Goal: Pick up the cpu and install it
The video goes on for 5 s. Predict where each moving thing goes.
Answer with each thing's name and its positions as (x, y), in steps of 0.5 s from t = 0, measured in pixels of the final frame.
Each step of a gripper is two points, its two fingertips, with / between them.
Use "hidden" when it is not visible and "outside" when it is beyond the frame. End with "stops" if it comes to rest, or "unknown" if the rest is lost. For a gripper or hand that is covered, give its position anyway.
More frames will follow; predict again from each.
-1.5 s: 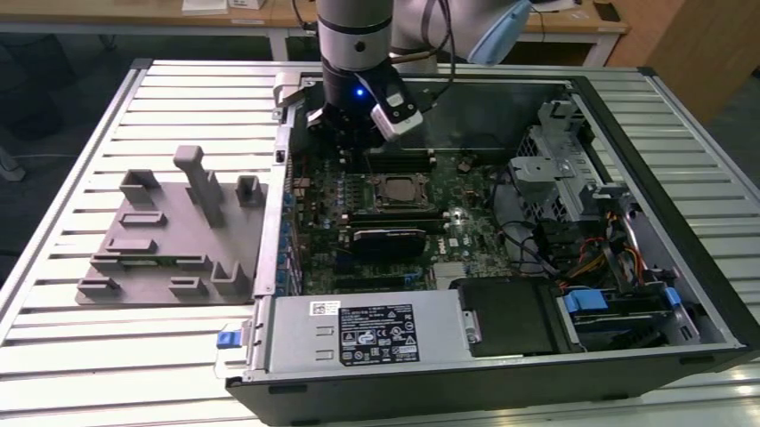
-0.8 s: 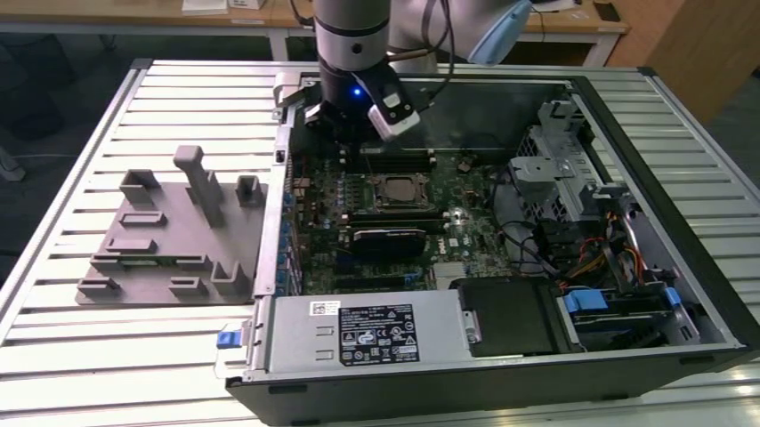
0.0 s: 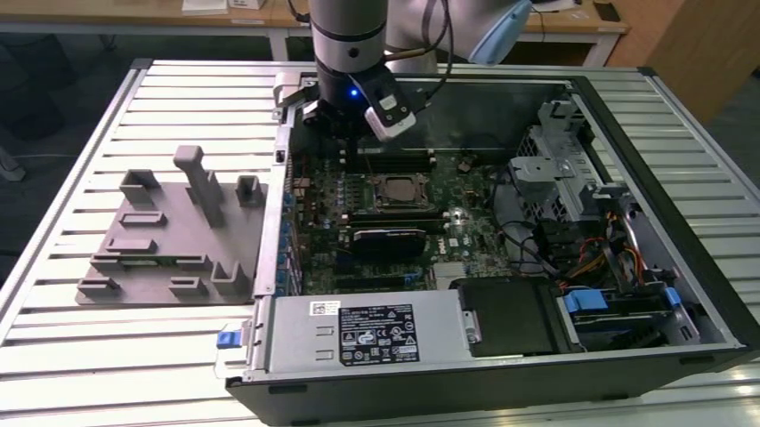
metal CPU socket lever: (369, 165) (369, 165) (369, 165) (370, 164) (375, 163) (387, 166) (393, 165) stops
gripper: (352, 154)/(351, 154) (352, 154)/(351, 154) (356, 154)/(355, 154) (361, 154)/(361, 154) (368, 154)/(368, 154) (378, 154)/(378, 154) (386, 154)/(386, 154) (386, 154)/(386, 154) (389, 156)/(388, 156) (392, 158)/(392, 158) (395, 161)/(394, 161)

